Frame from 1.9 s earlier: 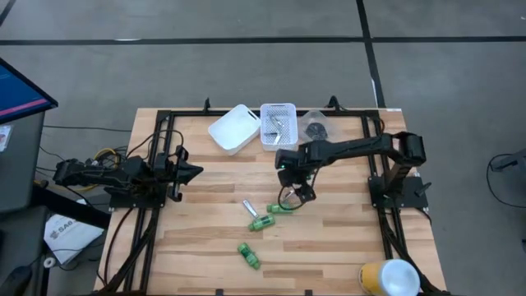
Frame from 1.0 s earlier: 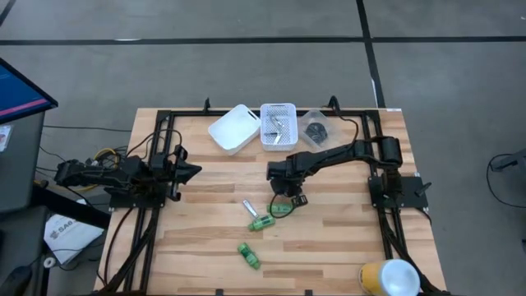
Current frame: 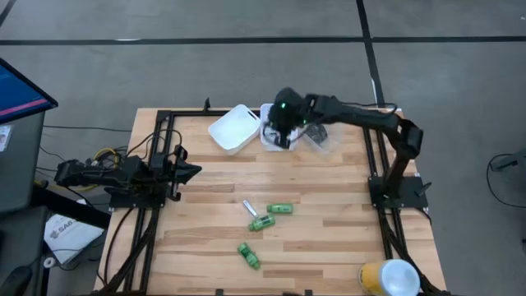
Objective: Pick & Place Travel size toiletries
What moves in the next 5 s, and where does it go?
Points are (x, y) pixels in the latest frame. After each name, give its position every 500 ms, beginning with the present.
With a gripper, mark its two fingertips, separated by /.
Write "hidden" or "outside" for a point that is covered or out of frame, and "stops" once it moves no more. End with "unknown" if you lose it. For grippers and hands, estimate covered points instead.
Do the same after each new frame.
robot's right gripper: (273, 129)/(273, 128) (282, 111)/(283, 110) (282, 126)/(283, 125) (282, 130)/(284, 127) (271, 143)/(277, 134) (248, 181)/(254, 170) (240, 202)/(246, 190) (245, 214)/(251, 203) (245, 212)/(251, 201) (249, 210)/(252, 204) (245, 203)/(246, 201)

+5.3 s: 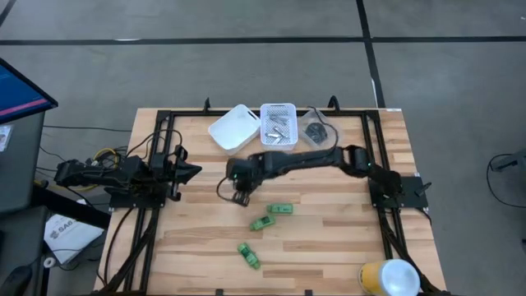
robot's left gripper: (202, 168)/(202, 168) (203, 168)/(202, 168) (203, 168)/(203, 168) (202, 168)/(202, 168) (202, 168)/(202, 168) (200, 167)/(200, 167) (197, 163)/(197, 163) (190, 149)/(190, 150) (236, 154)/(236, 154) (256, 169)/(258, 177) (267, 170)/(270, 181)
robot's right gripper: (239, 187)/(240, 185) (259, 126)/(260, 124) (274, 115)/(275, 114) (272, 121)/(274, 119) (269, 128)/(275, 122) (281, 104)/(282, 97) (382, 112)/(382, 112) (407, 134)/(407, 134) (370, 151)/(370, 151) (352, 160)/(352, 160) (337, 173)/(336, 173)

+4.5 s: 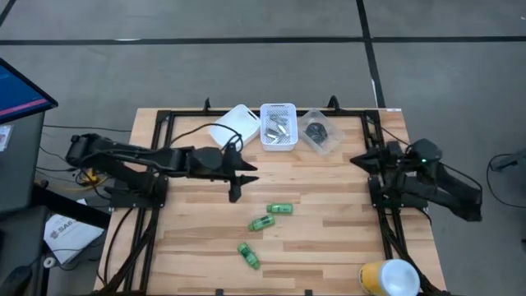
small green bottle: (279, 209) (279, 209) (279, 209) (279, 209) (280, 209) (280, 210) (266, 166) (251, 123) (238, 103) (233, 119) (232, 131)
robot's left gripper: (256, 169)/(258, 177) (267, 170)/(270, 181) (277, 186)/(278, 199) (284, 194)/(285, 210) (281, 202)/(282, 217) (280, 206)/(280, 214) (284, 201)/(284, 209) (264, 125)/(269, 131) (233, 104)/(239, 108) (227, 123)/(232, 127) (230, 129)/(235, 133)
robot's right gripper: (352, 160)/(352, 160) (337, 173)/(336, 173) (335, 180)/(335, 180) stops

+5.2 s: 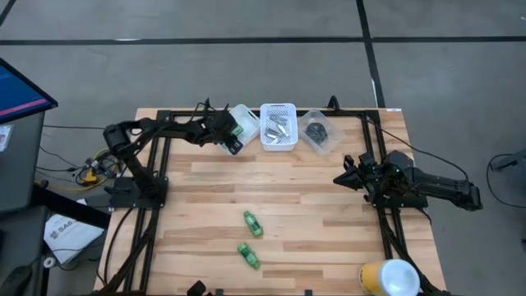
small green bottle: (253, 224) (253, 224) (253, 224) (253, 224) (253, 224) (253, 224) (253, 224) (254, 224) (257, 209) (263, 176) (238, 109)
robot's left gripper: (231, 133)/(236, 137) (232, 133)/(237, 138) (239, 121)/(247, 130) (252, 165)/(249, 181) (257, 226)/(247, 239) (261, 227)/(251, 238) (261, 224)/(252, 235) (260, 223)/(253, 230) (263, 219)/(257, 226) (269, 171)/(268, 181) (239, 103)/(245, 110)

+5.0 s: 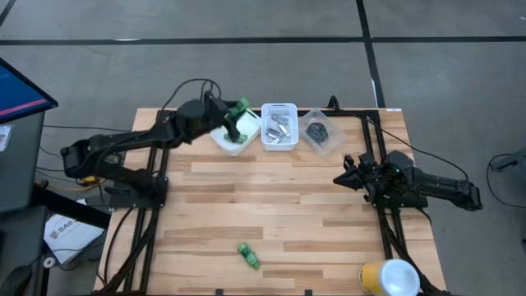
small green bottle: (238, 109) (240, 113) (241, 121) (237, 119) (236, 122) stops
robot's left gripper: (239, 103)/(245, 110) (240, 108)/(245, 113) (241, 119)/(246, 124) (239, 118)/(244, 122) (237, 122)/(242, 126) (236, 122)/(241, 126) (235, 119)/(242, 125) (246, 137)/(246, 153) (251, 225)/(240, 240) (254, 247)/(242, 258) (254, 250)/(243, 261)

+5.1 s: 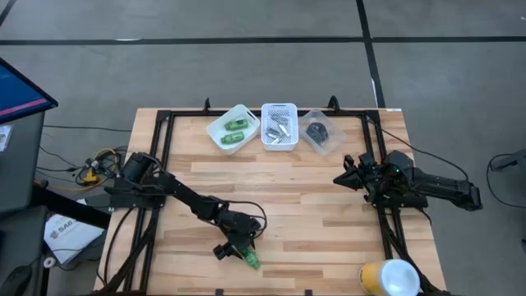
small green bottle: (249, 256) (252, 254) (259, 224) (258, 151) (239, 111) (236, 123) (229, 133) stops
robot's left gripper: (254, 250)/(243, 260) (252, 251)/(246, 257) (262, 234)/(257, 242) (255, 139)/(258, 148) (230, 104)/(236, 109) (231, 124)/(237, 129) (224, 134)/(229, 139) (224, 134)/(231, 141) (225, 115)/(233, 122) (184, 106)/(184, 106) (187, 126)/(187, 126)

